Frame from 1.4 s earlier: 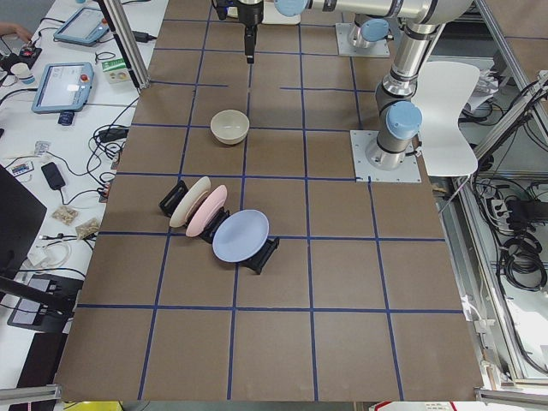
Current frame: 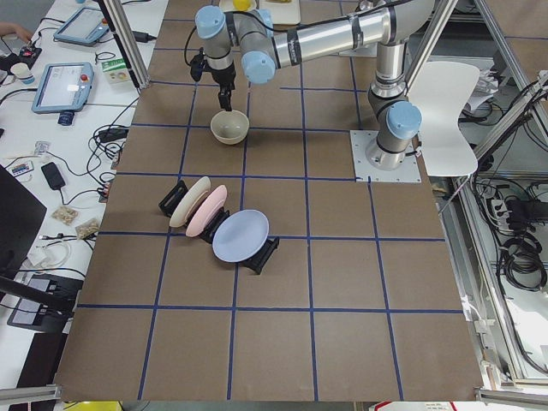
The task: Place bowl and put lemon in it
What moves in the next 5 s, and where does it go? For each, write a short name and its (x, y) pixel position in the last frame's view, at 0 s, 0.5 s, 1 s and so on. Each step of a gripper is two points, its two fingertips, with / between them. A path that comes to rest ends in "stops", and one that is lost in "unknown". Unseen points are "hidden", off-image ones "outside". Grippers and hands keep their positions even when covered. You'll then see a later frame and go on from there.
cream bowl: (230, 127) (230, 127) (230, 127) (230, 127) (231, 116) (236, 102) (240, 88) (243, 80) stops
yellow lemon: (241, 3) (241, 3) (241, 3) (241, 3) (241, 3) hidden hidden hidden hidden hidden (241, 51)
right black gripper (near arm): (226, 111)/(229, 108) (225, 124)/(227, 120) (224, 136)/(226, 132) (223, 148)/(225, 144) (227, 136)/(228, 132) (233, 120)/(234, 116) (239, 104)/(239, 100) (241, 94)/(242, 90) (239, 89)/(240, 85) (240, 80)/(240, 76) (247, 71)/(247, 68)

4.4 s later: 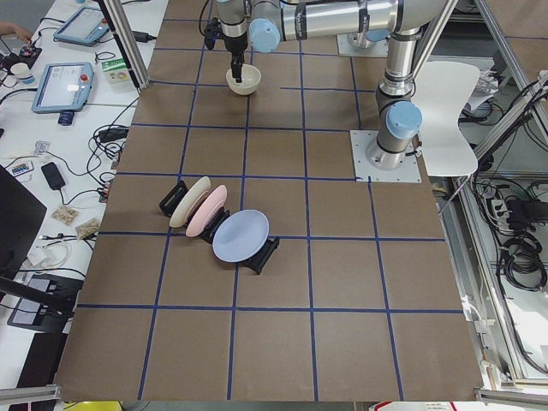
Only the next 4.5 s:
yellow lemon: hidden (241, 51) (242, 64) (243, 74) (244, 77) stops
right black gripper (near arm): (238, 82)/(239, 78) (245, 73)/(245, 70) (251, 71)/(251, 67) stops
left black gripper (far arm): outside (242, 58)/(242, 49) (243, 71)/(243, 61) (244, 76)/(244, 66) (244, 70)/(244, 60) (243, 65)/(243, 54) outside outside outside outside

